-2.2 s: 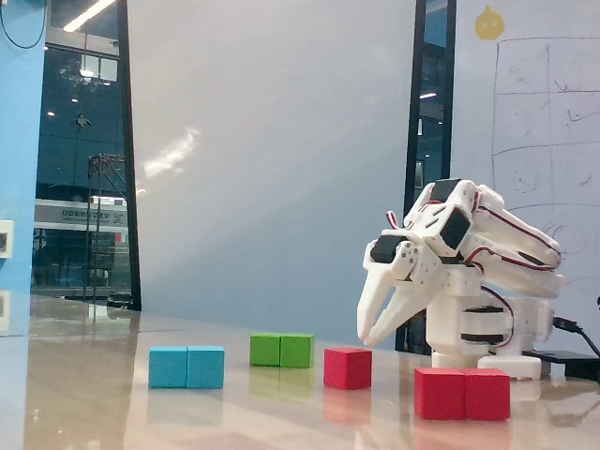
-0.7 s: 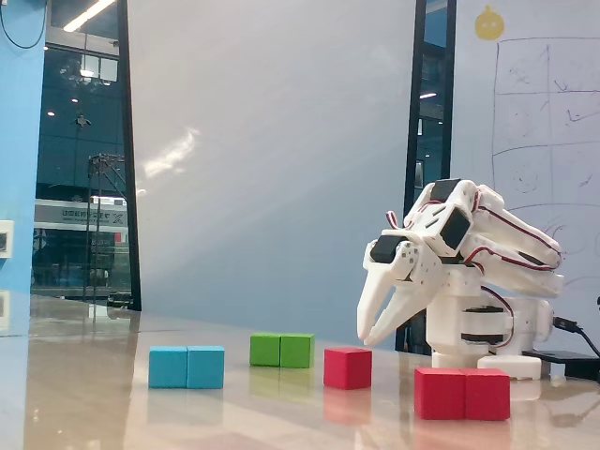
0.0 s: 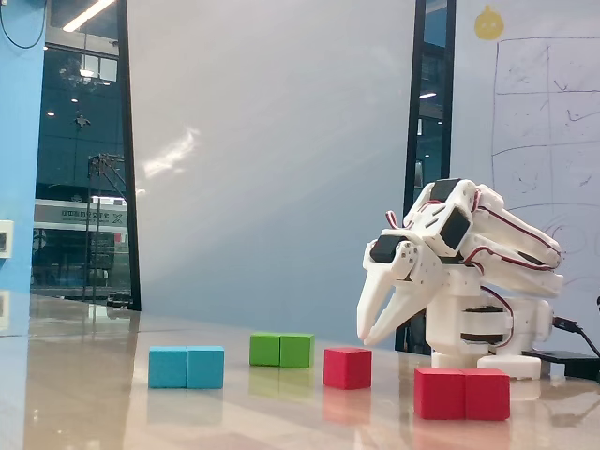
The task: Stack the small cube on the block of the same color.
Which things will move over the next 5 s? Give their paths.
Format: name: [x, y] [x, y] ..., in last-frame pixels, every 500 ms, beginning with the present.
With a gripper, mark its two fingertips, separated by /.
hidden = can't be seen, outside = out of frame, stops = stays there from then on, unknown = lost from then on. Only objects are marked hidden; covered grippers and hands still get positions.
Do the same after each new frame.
gripper: [367, 342]/[367, 342] [367, 342]/[367, 342] [367, 342]/[367, 342] [362, 289]/[362, 289] [355, 298]/[355, 298] [369, 319]/[369, 319] [368, 316]/[368, 316] [371, 329]/[371, 329] [361, 323]/[361, 323] [364, 326]/[350, 325] [364, 323]/[302, 320]

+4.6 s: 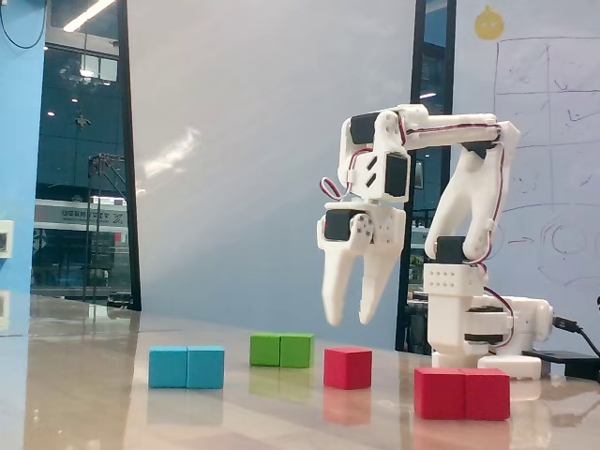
small red cube: [348, 368] [348, 368] [348, 368] [348, 368] [348, 368] [348, 368] [348, 367] [344, 360] [329, 331] [334, 328] [329, 291]
gripper: [362, 326]/[339, 325] [366, 325]/[304, 324] [370, 338]/[308, 344] [375, 350]/[320, 364] [372, 365]/[319, 383] [364, 369]/[337, 377] [359, 371]/[336, 376] [356, 367]/[333, 371] [339, 340]/[316, 338] [343, 337]/[321, 334] [339, 301]/[317, 296]

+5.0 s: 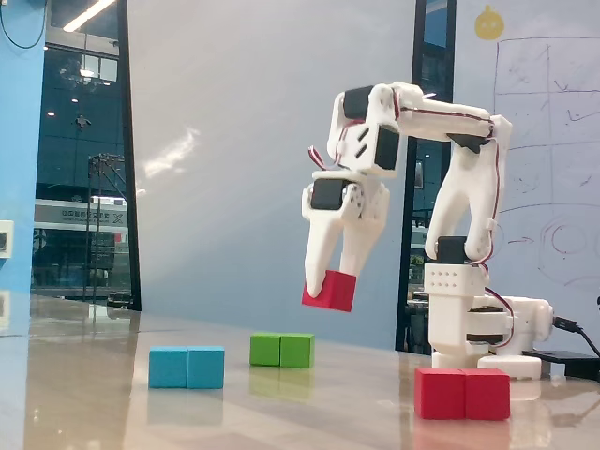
small red cube: [329, 291] [380, 257] [431, 224] [465, 252] [464, 283] [455, 313] [455, 331] [456, 344] stops
gripper: [339, 301]/[317, 296] [365, 254]/[349, 245] [435, 241]/[432, 230] [490, 260]/[497, 250] [458, 299]/[458, 295] [456, 316]/[456, 315] [456, 343]/[456, 344] [457, 350]/[457, 354] stops

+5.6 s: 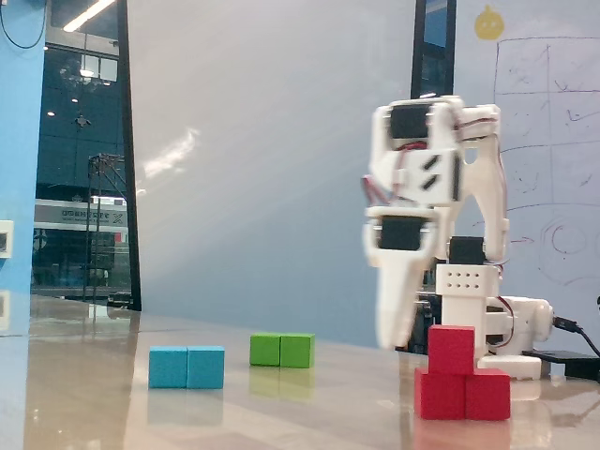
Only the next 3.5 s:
gripper: [409, 348]/[395, 351] [294, 335]/[253, 332] [296, 330]/[256, 325] [329, 332]/[315, 326] [355, 343]/[355, 343] [366, 343]/[366, 343] stops

